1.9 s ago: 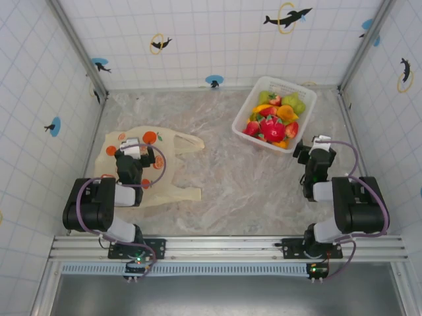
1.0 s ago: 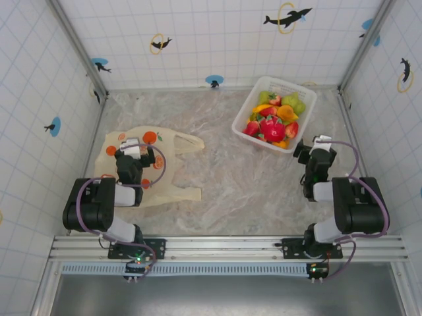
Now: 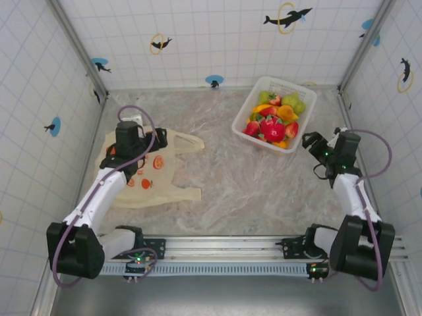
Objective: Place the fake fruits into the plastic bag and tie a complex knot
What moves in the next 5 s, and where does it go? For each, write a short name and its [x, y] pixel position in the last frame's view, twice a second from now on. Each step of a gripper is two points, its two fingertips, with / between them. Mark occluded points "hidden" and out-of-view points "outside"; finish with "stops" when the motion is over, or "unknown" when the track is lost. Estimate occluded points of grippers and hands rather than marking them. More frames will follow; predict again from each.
white plastic fruit basket: [274, 115] [274, 115] [274, 114] [272, 111] [269, 108] stops
cream plastic bag with orange print: [142, 169] [142, 169] [142, 169] [142, 169] [142, 169] [148, 165] [163, 153] [178, 142] [186, 140] stops
red dragon fruit: [272, 129] [272, 129] [273, 128] [275, 125] [273, 122] [272, 120] [272, 120] [272, 120] [272, 120] [272, 120] hidden
round orange fruit: [285, 113] [285, 113] [284, 111] [282, 107] [279, 104] stops
robot's left gripper: [143, 137]/[164, 131] [148, 145]/[170, 139] [146, 142]/[168, 137] [152, 147]/[172, 143] [159, 159]/[180, 158] [162, 163]/[183, 167] [167, 158]/[167, 158] [169, 125]/[170, 125] [181, 126]/[181, 126] [172, 120]/[172, 120] [150, 116]/[150, 116]
robot's right gripper: [304, 135]/[318, 148] [292, 138]/[298, 145] [294, 141]/[296, 143] [297, 133]/[299, 134] [297, 127]/[307, 132] [301, 130]/[314, 138] [285, 140]/[298, 146] [236, 147]/[253, 146] [212, 124]/[229, 119] [219, 109]/[219, 109] [240, 110]/[241, 110]

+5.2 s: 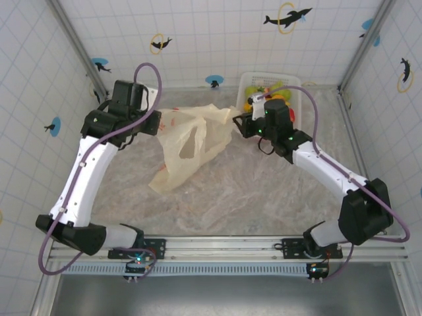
cream plastic bag with orange print: [189, 142] [175, 148] [169, 149] [168, 147] [171, 141] [179, 140] [178, 140] [187, 142] [198, 143] [195, 151] [190, 152]
robot's left gripper: [153, 117]/[153, 117] [166, 120]/[166, 121] [168, 119]/[168, 119] [168, 118]/[168, 118] [168, 108]/[169, 108] [168, 108]/[169, 108] [171, 109]/[171, 109] [170, 121]/[170, 121] [172, 127]/[172, 127] [178, 129]/[178, 129] [187, 128]/[187, 128]
robot's right gripper: [233, 118]/[240, 117] [240, 136]/[258, 124] [197, 182]/[205, 155] [169, 189]/[173, 169] [173, 198]/[176, 180] [213, 173]/[229, 150] [211, 156]/[227, 137] [214, 131]/[215, 131] [239, 112]/[240, 112] [233, 119]/[238, 117] [233, 133]/[246, 131]

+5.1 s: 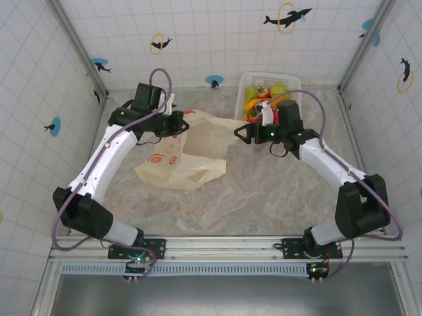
cream plastic bag with orange print: [189, 152] [189, 149] [189, 146] stops
robot's right gripper: [235, 132]/[249, 129] [267, 118]/[287, 119] [264, 124]/[287, 122] [260, 123]/[282, 118] [260, 126]/[281, 118] [259, 129]/[278, 115] [260, 128]/[279, 115] [261, 126]/[279, 115] [263, 116]/[284, 105] [259, 126]/[277, 113] [264, 129]/[281, 115]

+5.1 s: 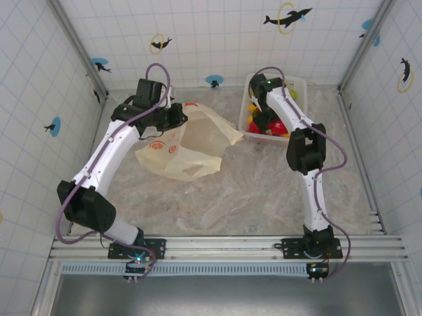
cream plastic bag with orange print: [188, 144] [188, 144] [188, 144] [188, 144] [191, 143] [189, 142] [187, 141] [185, 140] [193, 145] [213, 145] [221, 146]
red dragon fruit: [275, 123] [276, 124] [282, 120] [289, 115] [261, 112] [233, 130] [214, 143] [210, 147] [217, 137] [228, 128] [225, 133]
robot's left gripper: [187, 119]/[187, 119] [186, 119]/[187, 119] [186, 119]/[186, 119] [186, 119]/[186, 119] [187, 118]/[187, 118] [191, 119]/[191, 119] [191, 116]/[192, 116] [193, 117]/[193, 117] [199, 120]/[200, 120] [217, 130]/[217, 130] [224, 127]/[224, 127]
robot's right gripper: [266, 130]/[284, 116] [269, 131]/[287, 118] [270, 125]/[289, 115] [277, 115]/[300, 112] [256, 117]/[273, 112] [209, 143]/[225, 132] [208, 150]/[226, 139] [203, 160]/[221, 148] [207, 142]/[227, 136] [217, 128]/[237, 128] [218, 135]/[237, 137]

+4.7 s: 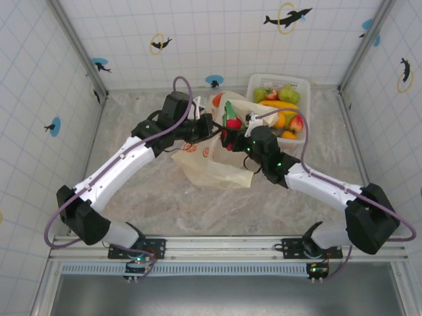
cream plastic bag with orange print: [222, 143] [221, 147] [218, 150] [211, 151] [211, 151] [212, 150] [212, 146] stops
red dragon fruit: [231, 126] [222, 137] [202, 151] [191, 158] [189, 159] stops
round orange fruit: [278, 120] [278, 120] [278, 120] [278, 120] [278, 120] [278, 120] [278, 120] [279, 121] [280, 121] [282, 121] [287, 119]
robot's left gripper: [221, 129]/[221, 129] [225, 125]/[225, 125] [224, 125]/[224, 125] [216, 124]/[217, 124] [214, 124]/[215, 124] [206, 124]/[206, 124] [204, 117]/[204, 117] stops
robot's right gripper: [221, 128]/[240, 128] [217, 138]/[236, 140] [213, 134]/[233, 136] [215, 139]/[230, 139] [219, 147]/[229, 146] [268, 112]/[291, 114] [271, 120]/[293, 117] [272, 129]/[290, 118] [270, 129]/[283, 119] [275, 122]/[286, 114] [287, 115]/[303, 112]

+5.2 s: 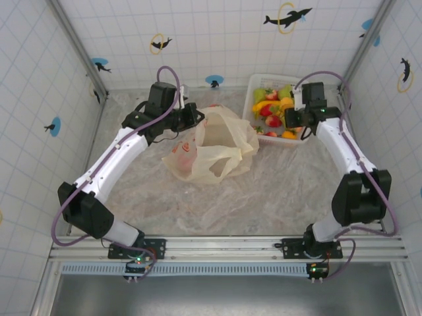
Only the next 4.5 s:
round orange fruit: [289, 118] [287, 122] [284, 127] [282, 130] [281, 130] [285, 126] [279, 122] [240, 129] [212, 140] [211, 143]
robot's right gripper: [286, 117]/[300, 115] [272, 122]/[288, 120] [271, 124]/[287, 122] [274, 123]/[289, 121] [271, 123]/[281, 120] [281, 111]/[288, 110] [282, 106]/[289, 105] [224, 118]/[230, 115] [210, 134]/[215, 131] [207, 137]/[217, 132]

